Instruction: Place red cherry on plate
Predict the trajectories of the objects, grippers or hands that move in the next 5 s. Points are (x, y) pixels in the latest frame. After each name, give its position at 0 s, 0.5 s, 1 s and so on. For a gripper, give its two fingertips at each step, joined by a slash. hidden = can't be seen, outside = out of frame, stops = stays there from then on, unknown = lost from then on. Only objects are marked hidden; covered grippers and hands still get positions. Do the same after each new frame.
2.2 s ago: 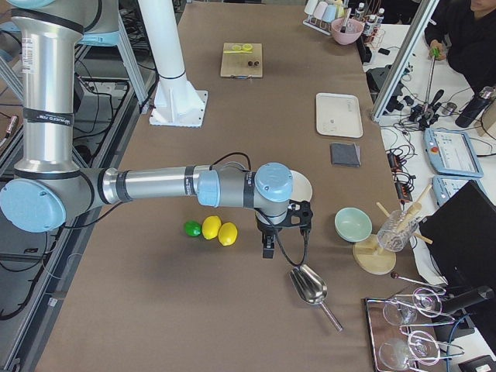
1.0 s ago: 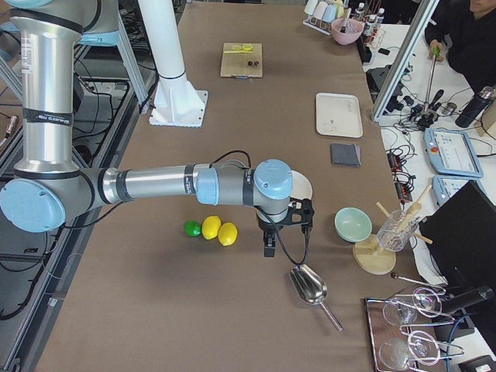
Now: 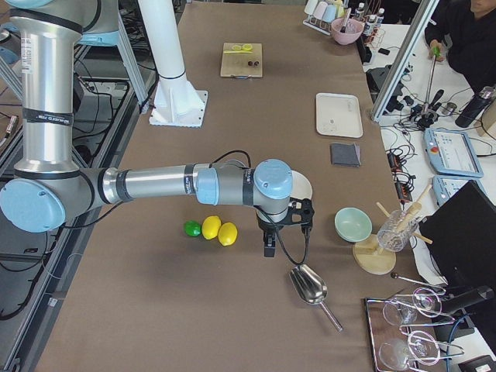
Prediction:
round cream plate: (289, 191) (289, 191) (289, 191) (289, 191) (289, 191) (289, 191) (289, 191) (288, 184) (292, 155) (294, 126) (286, 108)
robot's right gripper: (271, 222)/(270, 250) (273, 217)/(274, 244) (282, 213)/(282, 237) (284, 204)/(284, 226) (289, 195)/(289, 216) (290, 198)/(290, 218) (287, 204)/(287, 217) (288, 204)/(288, 205) (290, 180)/(290, 180) (295, 143)/(295, 144) (286, 121)/(286, 122)

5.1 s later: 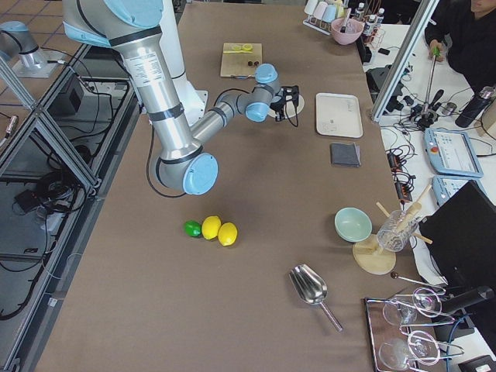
round cream plate: (284, 105) (277, 102) (273, 103) stops
robot's left gripper: outside outside outside outside (286, 20)/(286, 25) (277, 37)/(278, 43) (263, 47)/(263, 55) (254, 55)/(253, 62) (253, 59)/(251, 65) stops
robot's right gripper: (284, 118)/(284, 119) (273, 113)/(273, 113) (270, 113)/(270, 114) (269, 115)/(269, 117) (270, 113)/(269, 117) (279, 109)/(276, 123) (291, 117)/(288, 134) (297, 125)/(296, 143) stops

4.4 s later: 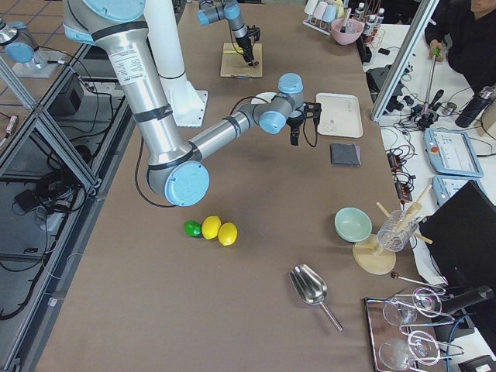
dark red cherry: (250, 64) (250, 64) (254, 64) (259, 66) (265, 74) (270, 90) (270, 101) (267, 105) stops
dark red cherry: (257, 64) (257, 64) (260, 65) (266, 67) (271, 75) (276, 91) (277, 101) stops
robot's left gripper: (253, 60)/(251, 66) (253, 62)/(252, 65) (253, 63)/(252, 64) (259, 62)/(259, 63) (267, 70)/(267, 71) (274, 88)/(274, 89) (272, 100)/(272, 101) (271, 98)/(271, 102) (281, 80)/(280, 90) (300, 52)/(298, 62) (310, 19)/(309, 29)
robot's right gripper: (298, 127)/(296, 144) (297, 127)/(296, 144) (300, 127)/(298, 144) (310, 146)/(310, 163) (301, 189)/(302, 210) (284, 223)/(285, 248) (281, 229)/(282, 254) (283, 228)/(284, 253) (278, 237)/(279, 262) (272, 244)/(272, 270) (282, 235)/(283, 261)

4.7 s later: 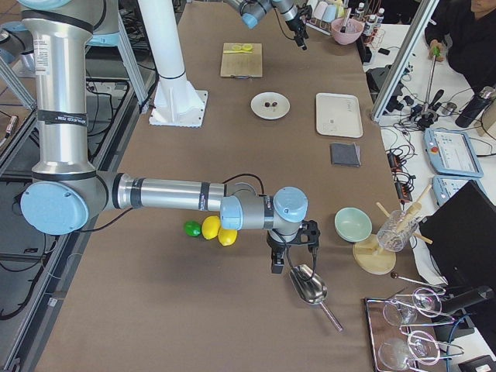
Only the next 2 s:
robot's left gripper: (306, 41)/(304, 51) (309, 8)/(307, 18) outside/(292, 2) outside outside
robot's right gripper: (274, 242)/(274, 268) (286, 232)/(287, 258) (290, 227)/(291, 252) stops

